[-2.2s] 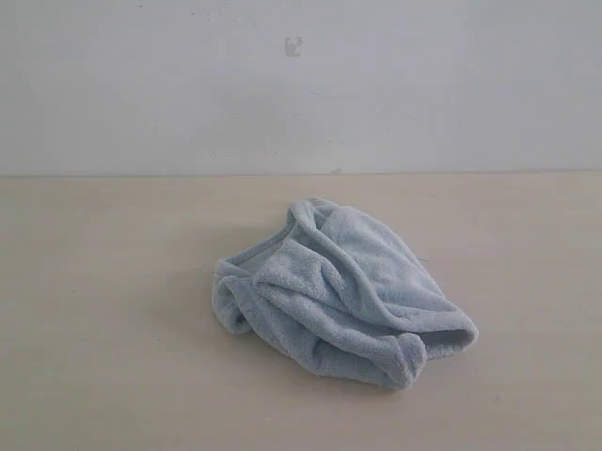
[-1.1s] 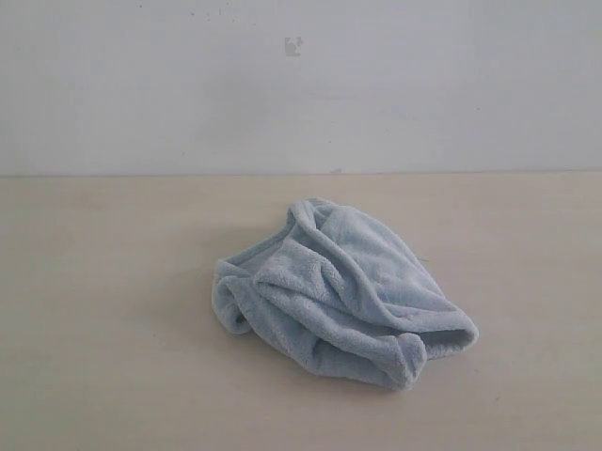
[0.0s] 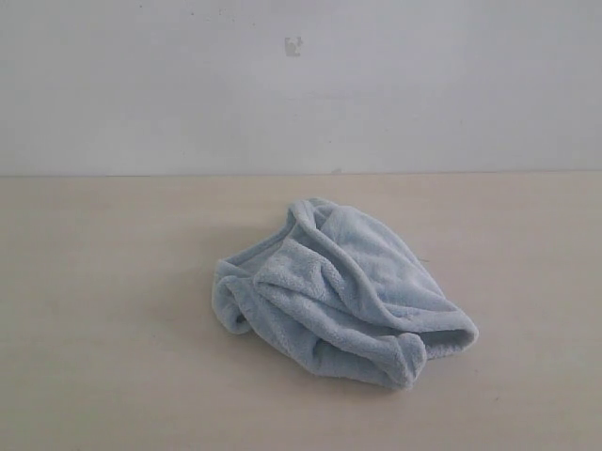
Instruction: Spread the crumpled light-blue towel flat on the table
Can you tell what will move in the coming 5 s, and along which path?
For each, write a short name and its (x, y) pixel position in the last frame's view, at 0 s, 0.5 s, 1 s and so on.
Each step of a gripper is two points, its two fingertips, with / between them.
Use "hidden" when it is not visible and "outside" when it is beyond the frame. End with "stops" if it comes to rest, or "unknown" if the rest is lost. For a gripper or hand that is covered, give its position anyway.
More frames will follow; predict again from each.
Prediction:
light-blue towel: (340, 295) (340, 295) (337, 295) (332, 295) (327, 295) (405, 308) (428, 355) (428, 355) (428, 355) (428, 355) (425, 359)
robot's right gripper: outside (525, 291)/(525, 291) (407, 353)/(436, 333) (397, 365)/(416, 355) (375, 269)/(378, 269) (448, 109)/(451, 107) (418, 248)/(426, 243) (403, 219)/(436, 205) (387, 189)/(474, 148) (389, 175)/(482, 138) (454, 229)/(489, 220)

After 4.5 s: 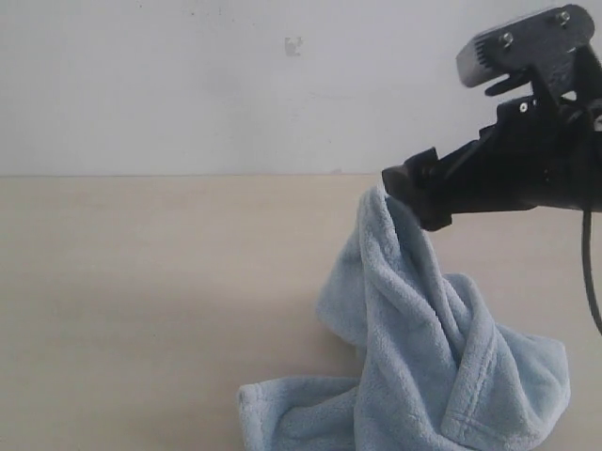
light-blue towel: (428, 355) (425, 359) (423, 363) (422, 367) (421, 370) (413, 359) (415, 343) (442, 350) (450, 362) stops
robot's right gripper: (389, 175)/(482, 138) (454, 229)/(489, 220) (428, 297)/(453, 295) (473, 190)/(474, 190) (461, 328)/(471, 324) (449, 325)/(452, 324) (509, 173)/(512, 172) (590, 261)/(593, 261) outside outside outside

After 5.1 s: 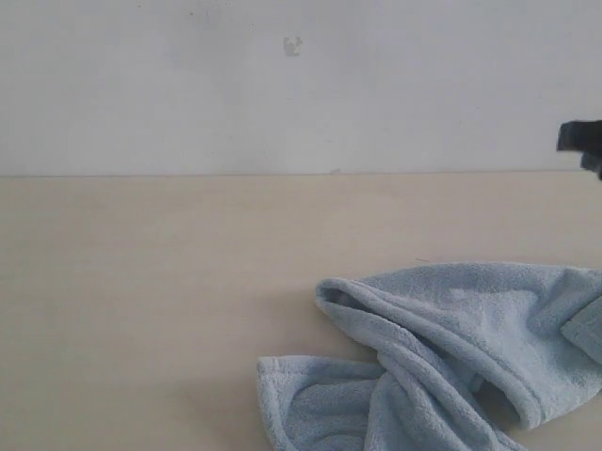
light-blue towel: (450, 362) (450, 362) (450, 362) (450, 362) (450, 362) (443, 355) (436, 350) stops
robot's left gripper: outside (89, 269)/(92, 271) (95, 264)/(98, 266) (216, 316)/(219, 318) (347, 433)/(349, 437) (348, 429)/(349, 434) (329, 407)/outside (314, 391)/(332, 449) (283, 375)/(298, 405) (163, 145)/(167, 148) (276, 361)/(281, 375)
robot's right gripper: (588, 155)/outside (505, 367)/(548, 342) (465, 442)/(505, 421) (470, 432)/(481, 427) (459, 428)/(494, 403) (437, 379)/(438, 378) (342, 318)/(343, 318) (319, 307)/(349, 300) (327, 265)/(357, 253) (451, 265)/(484, 253) (435, 316)/(466, 297)

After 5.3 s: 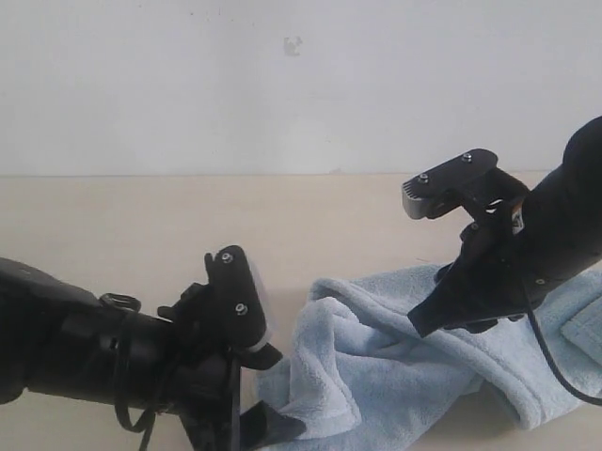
light-blue towel: (435, 351) (398, 326) (293, 306) (271, 309) (272, 309) (273, 308) (294, 287) (333, 257) (326, 228) (327, 237) (341, 322)
robot's left gripper: (276, 364)/(296, 431) (271, 404)/(281, 441) (61, 168)/(66, 171) (100, 220)/(136, 258) (151, 241)/(185, 283) (144, 256)/(146, 259) (29, 107)/(34, 110) outside (4, 124)/(9, 127) outside (53, 213)/(57, 216)
robot's right gripper: (438, 320)/(470, 301) (434, 313)/(466, 295) (436, 334)/(467, 316) (364, 397)/(391, 369) (311, 409)/(348, 362) (303, 391)/(324, 366) (440, 214)/(442, 212) (578, 24)/(581, 23) outside outside (524, 203)/(526, 202)

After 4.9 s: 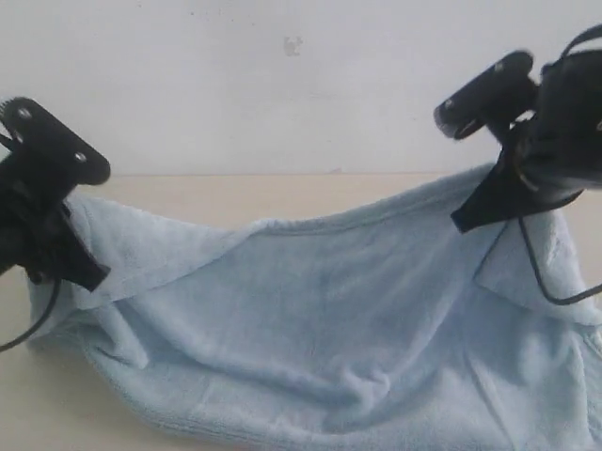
light-blue towel: (340, 319) (343, 335) (340, 341) stops
robot's left gripper: (43, 196)/(47, 199) (89, 204)/(93, 206) (63, 179)/(124, 210) (53, 193)/(60, 196) (69, 315)/(72, 317) (23, 255)/(26, 258) (229, 242)/(232, 243) (211, 194)/(212, 191) (99, 206)/(102, 207) (85, 327)/(88, 328) (81, 340)/(83, 342)
robot's right gripper: (530, 183)/(532, 182) (501, 203)/(509, 202) (529, 199)/(574, 195) (507, 252)/(542, 253) (415, 355)/(415, 355) (412, 351)/(412, 351) (412, 351)/(412, 351) (412, 360)/(412, 360) (405, 357)/(406, 357) stops

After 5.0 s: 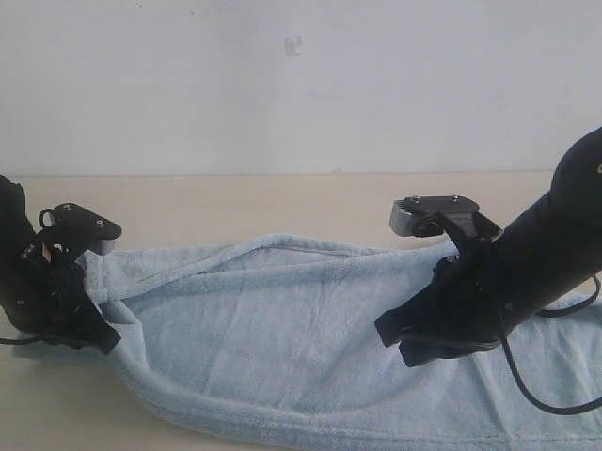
light-blue towel: (340, 343) (340, 343) (340, 343) (335, 344) (322, 352) (318, 352) (318, 352) (318, 358) stops
robot's left gripper: (81, 340)/(83, 342) (55, 347)/(58, 348) (65, 318)/(68, 319) (48, 364)/(51, 365) outside (36, 347)/(39, 347) (60, 364)/(63, 364) (63, 356)/(66, 356) (74, 310)/(77, 310) (99, 276)/(102, 276) (196, 292)/(199, 292)
robot's right gripper: (405, 356)/(405, 356) (405, 358)/(405, 358) (403, 363)/(403, 363) (402, 357)/(402, 357) (465, 306)/(465, 306) (580, 368)/(580, 368) outside outside outside (519, 307)/(534, 307) (466, 309)/(499, 304)

